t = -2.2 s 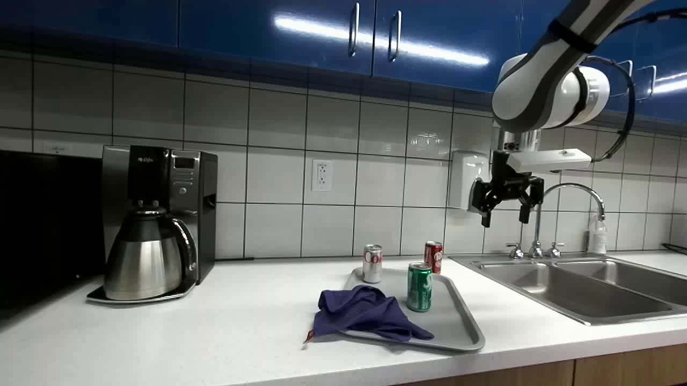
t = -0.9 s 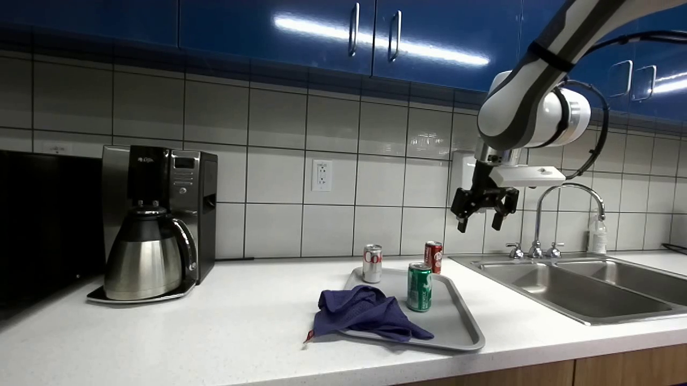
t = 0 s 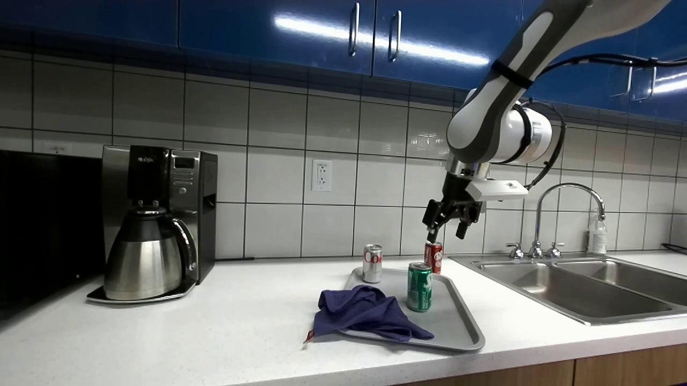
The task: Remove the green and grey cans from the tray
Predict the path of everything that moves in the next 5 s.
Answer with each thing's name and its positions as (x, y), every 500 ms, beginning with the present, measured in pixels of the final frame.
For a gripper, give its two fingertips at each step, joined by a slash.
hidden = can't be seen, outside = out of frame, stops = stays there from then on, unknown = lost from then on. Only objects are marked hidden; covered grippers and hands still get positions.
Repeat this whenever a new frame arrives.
green soda can: (420, 287) (420, 287) (420, 287) (420, 287) (420, 287) (420, 287) (419, 287) (419, 287) (419, 282) (425, 275) (434, 269)
gripper: (457, 237)/(432, 242) (443, 249)/(421, 256) (437, 263)/(416, 272) (432, 267)/(411, 276) (426, 269)/(406, 278) (423, 270)/(404, 279) (422, 273)/(405, 281) (420, 275)/(407, 282) (421, 273)/(408, 279) (422, 261)/(409, 267) (433, 257)/(420, 262)

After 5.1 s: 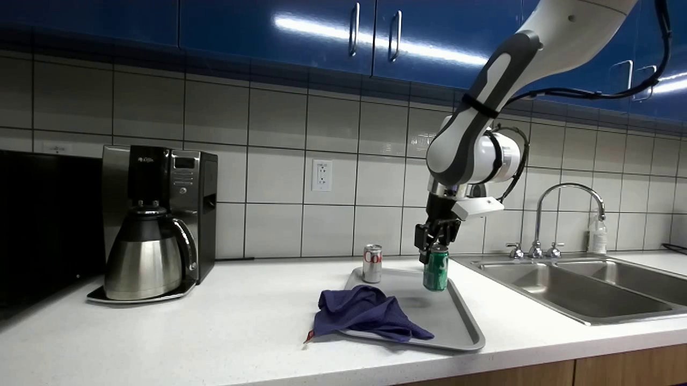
green soda can: (436, 267) (453, 268) (470, 269) (485, 271) (489, 278) (493, 285) (496, 290) stops
gripper: (438, 257)/(424, 263) (458, 255)/(444, 260) (477, 256)/(462, 261) (489, 260)/(473, 265) (493, 265)/(478, 270) (497, 275)/(482, 279) (499, 281)/(483, 286) (504, 275)/(480, 282) (499, 264)/(476, 270) (482, 251)/(459, 257) (464, 243)/(444, 248)

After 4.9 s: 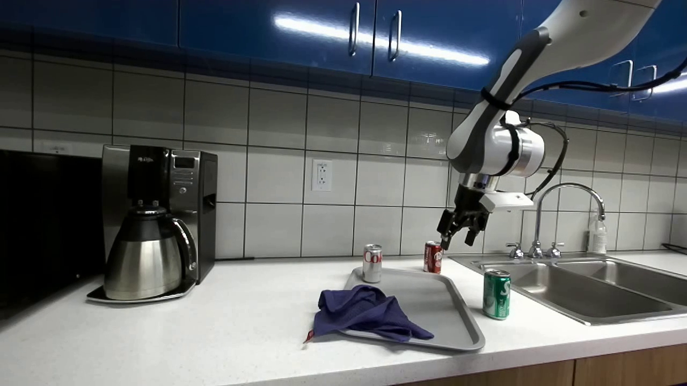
gripper: (467, 244)/(446, 249) (461, 242)/(441, 246) (460, 249)/(440, 253) (453, 253)/(434, 258) (441, 253)/(423, 258) (429, 253)/(411, 259) (418, 254)/(401, 260) (409, 256)/(393, 261) (400, 257)/(384, 263) (393, 257)/(377, 264) (386, 257)/(371, 264)

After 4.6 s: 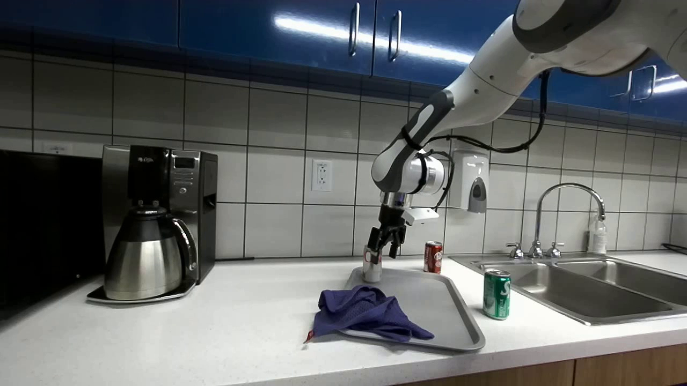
silver-grey soda can: (371, 264) (371, 264) (371, 264) (371, 264) (373, 263) (374, 261) (372, 257) (364, 255) (355, 258) (345, 260) (337, 262)
gripper: (391, 257)/(376, 264) (385, 257)/(370, 264) (381, 261)/(368, 267) (380, 263)/(369, 267) (381, 263)/(370, 267) (382, 260)/(371, 264) (380, 257)/(369, 261) (372, 255)/(361, 259) (362, 256)/(351, 260) (351, 258)/(340, 264) (345, 259)/(334, 265)

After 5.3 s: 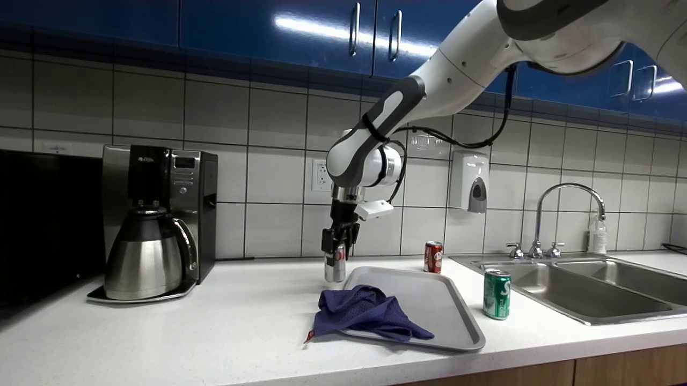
gripper: (343, 259)/(332, 266) (339, 261)/(328, 267) (337, 267)/(326, 274) (337, 268)/(325, 276) (339, 264)/(323, 275) (338, 255)/(322, 266) (344, 248)/(328, 258) (356, 242)/(340, 251) (371, 239)/(355, 248) (377, 236)/(360, 245) (385, 235)/(365, 243)

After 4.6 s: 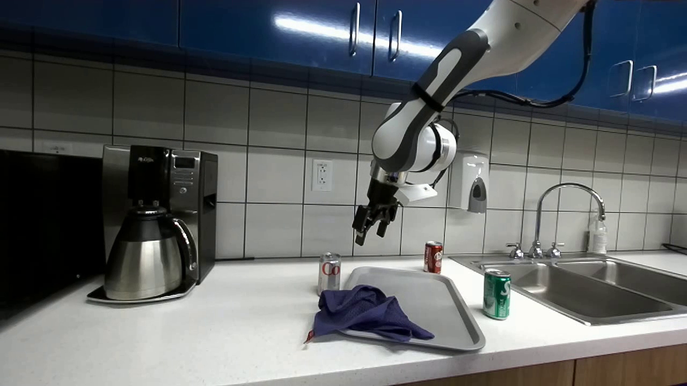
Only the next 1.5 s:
gripper: (378, 235)/(360, 244) (393, 237)/(373, 245) (427, 244)/(407, 252) (434, 246)/(413, 255)

